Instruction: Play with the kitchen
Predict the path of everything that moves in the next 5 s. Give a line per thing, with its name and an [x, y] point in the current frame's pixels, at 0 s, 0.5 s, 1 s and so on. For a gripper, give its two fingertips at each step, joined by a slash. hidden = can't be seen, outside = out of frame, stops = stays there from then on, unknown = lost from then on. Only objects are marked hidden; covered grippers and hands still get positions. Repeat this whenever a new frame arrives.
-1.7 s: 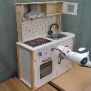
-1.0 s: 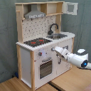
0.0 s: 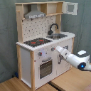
gripper: [56, 49]/[60, 53] [59, 45]/[62, 50] [62, 40]/[66, 46] [67, 36]/[70, 42] [72, 32]/[75, 38] [78, 26]/[80, 33] [83, 19]/[84, 27] [86, 12]/[86, 21] [90, 6]/[89, 15] outside/[90, 13] outside

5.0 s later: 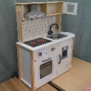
white toy microwave door: [70, 8] [70, 8] [70, 8] [70, 8] [70, 8] [70, 8] [70, 8] [70, 8] [70, 8] [70, 8] [67, 9]
gripper: outside outside outside outside outside outside outside [88, 10]/[88, 10] [83, 9]/[83, 9] [78, 9]/[78, 9] [72, 9]/[72, 9]

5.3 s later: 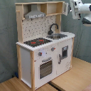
white toy microwave door: [65, 9] [63, 9] [60, 9] [59, 9] [57, 9] [56, 8] [55, 8] stops
gripper: [69, 9]/[69, 9] [65, 9]/[65, 9] [61, 9]/[61, 9] [58, 9]/[58, 9] [55, 9]/[55, 9] [53, 9]/[53, 9] [51, 8]/[51, 8] [51, 8]/[51, 8] [51, 10]/[51, 10] [49, 10]/[49, 10] [48, 6]/[50, 14]

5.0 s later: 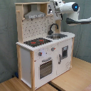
gripper: [48, 6]/[50, 14] [48, 8]/[50, 16] [47, 14]/[50, 21] [46, 19]/[50, 26] [45, 29]/[49, 34] [43, 38]/[48, 41] [44, 45]/[49, 47] [48, 48]/[53, 50] [52, 50]/[57, 53] [55, 51]/[59, 54] [57, 48]/[61, 52]

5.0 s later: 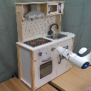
gripper: [57, 48]/[61, 52] [58, 48]/[62, 52] [60, 48]/[63, 53] [59, 47]/[62, 53] [58, 47]/[60, 52] [56, 46]/[58, 52] [55, 46]/[56, 52] [54, 46]/[55, 53] [52, 48]/[54, 54] [51, 47]/[53, 52] [51, 47]/[54, 52]

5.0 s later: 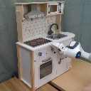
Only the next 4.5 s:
gripper: [51, 47]/[54, 52] [52, 47]/[55, 52] [54, 50]/[54, 50] [54, 47]/[56, 49] [53, 47]/[56, 52] [53, 47]/[55, 53] [53, 46]/[54, 53] [53, 46]/[53, 53] [53, 46]/[52, 53] [53, 48]/[52, 51]

